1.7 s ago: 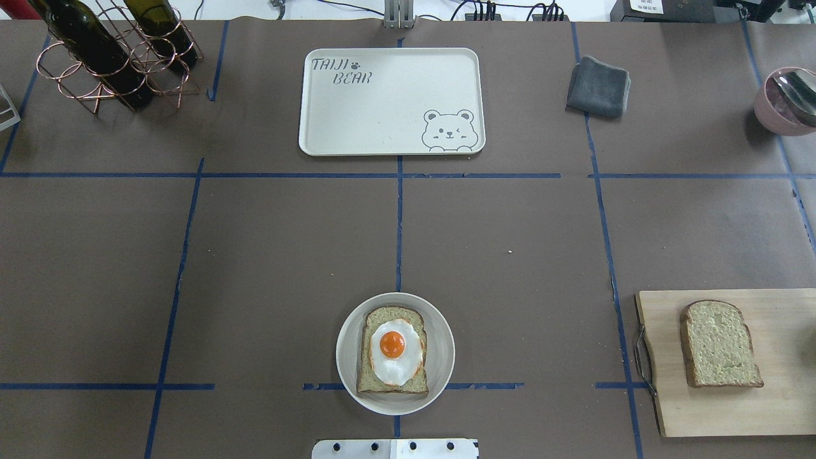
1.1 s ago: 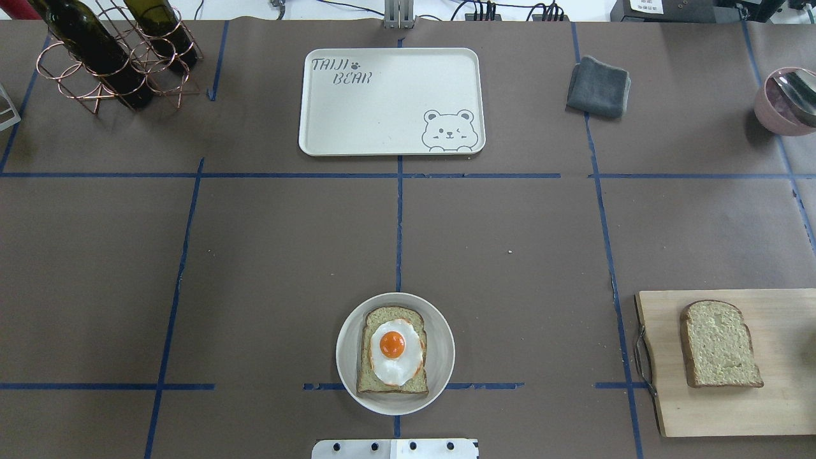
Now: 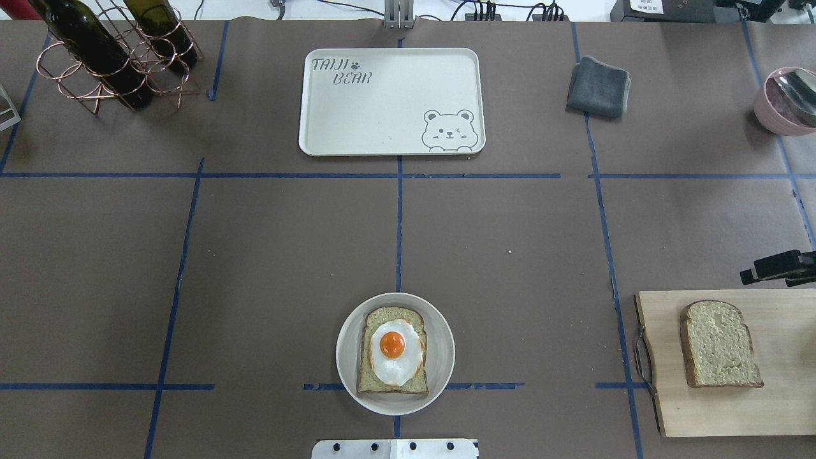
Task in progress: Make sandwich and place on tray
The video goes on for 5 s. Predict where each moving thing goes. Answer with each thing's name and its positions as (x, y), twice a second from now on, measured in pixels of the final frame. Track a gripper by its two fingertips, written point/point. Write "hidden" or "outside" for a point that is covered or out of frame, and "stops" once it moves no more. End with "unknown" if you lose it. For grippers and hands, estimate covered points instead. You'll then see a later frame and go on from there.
plain bread slice: (720, 344) (721, 344) (721, 344) (719, 344) (715, 344) (701, 340) (627, 321) (510, 314) (412, 339) (393, 343) (394, 343)
robot's left gripper: outside outside outside outside outside outside outside outside outside outside outside/(5, 168)
robot's right gripper: (745, 280)/(786, 281) (734, 320)/(773, 323) (730, 334)/(762, 337) (740, 339)/(750, 340) (738, 337)/(743, 337) (733, 335)/(735, 335) (663, 306)/(665, 307) (533, 306)/(536, 307) (439, 333)/(442, 334) (425, 336)/(428, 336) (439, 308)/(463, 317)

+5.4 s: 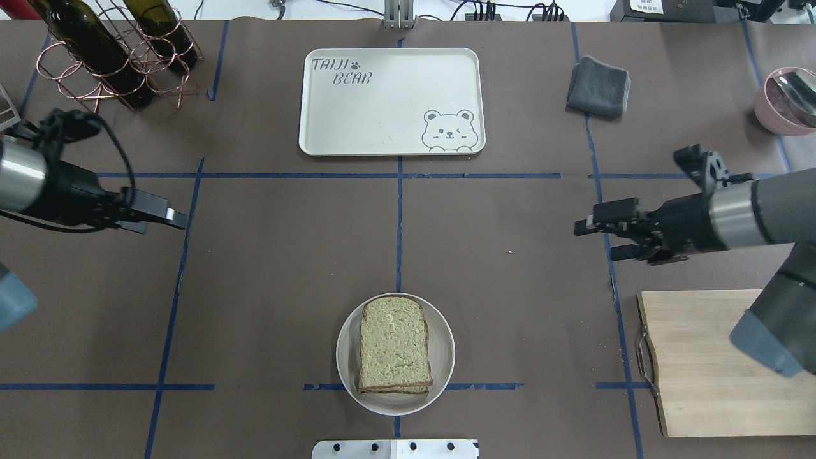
plain bread slice: (394, 343) (394, 343) (394, 343) (394, 343) (394, 343) (394, 343) (403, 345) (420, 328) (418, 242) (407, 165) (401, 133)
round white plate: (395, 353) (395, 353) (395, 353) (395, 353) (395, 353) (395, 353) (401, 356) (414, 340) (412, 255) (403, 178) (399, 146)
bread slice with egg topping: (393, 351) (393, 351) (393, 351) (393, 351) (393, 351) (393, 351) (399, 354) (411, 338) (409, 255) (403, 179) (399, 149)
robot's left gripper: (149, 227)/(185, 223) (288, 318)/(327, 310) (317, 343)/(357, 337) (327, 346)/(351, 342) (329, 353)/(350, 350) (332, 363)/(352, 360) (344, 368)/(350, 367) (363, 355)/(366, 354) (362, 273)/(364, 272) (362, 189)/(364, 188) (362, 133)/(364, 131)
robot's right gripper: (578, 230)/(611, 252) (691, 194)/(722, 214) (704, 199)/(735, 219) (704, 200)/(735, 219) (703, 199)/(734, 218) (702, 198)/(733, 218) (701, 197)/(733, 217) (701, 198)/(732, 218) (700, 200)/(731, 219) (698, 198)/(729, 217) (692, 192)/(723, 210)

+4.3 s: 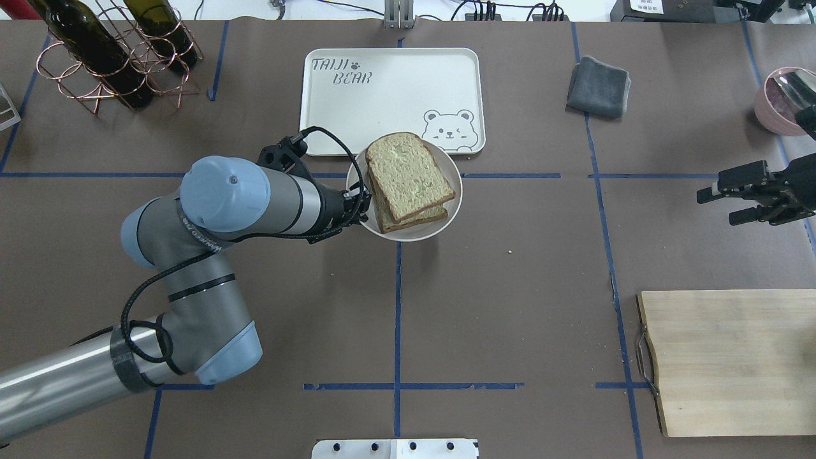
plain bread slice: (409, 176) (403, 144) (398, 112) (392, 80) stops
round white plate: (404, 189) (400, 157) (396, 126) (392, 94) stops
bread slice with egg topping: (404, 190) (400, 159) (397, 129) (393, 98) stops
robot's left gripper: (362, 216)/(364, 214) (364, 148)/(365, 146) (363, 121)/(364, 119) (365, 124)/(367, 121) (359, 129)/(368, 116) (309, 136)/(319, 126) (178, 134)/(191, 130) (15, 121)/(31, 124) outside outside outside
robot's right gripper: (699, 199)/(730, 218) (694, 194)/(725, 212) (690, 190)/(721, 209) (691, 191)/(721, 210) (693, 192)/(723, 211) (727, 169)/(758, 189) (786, 156)/outside outside outside outside outside

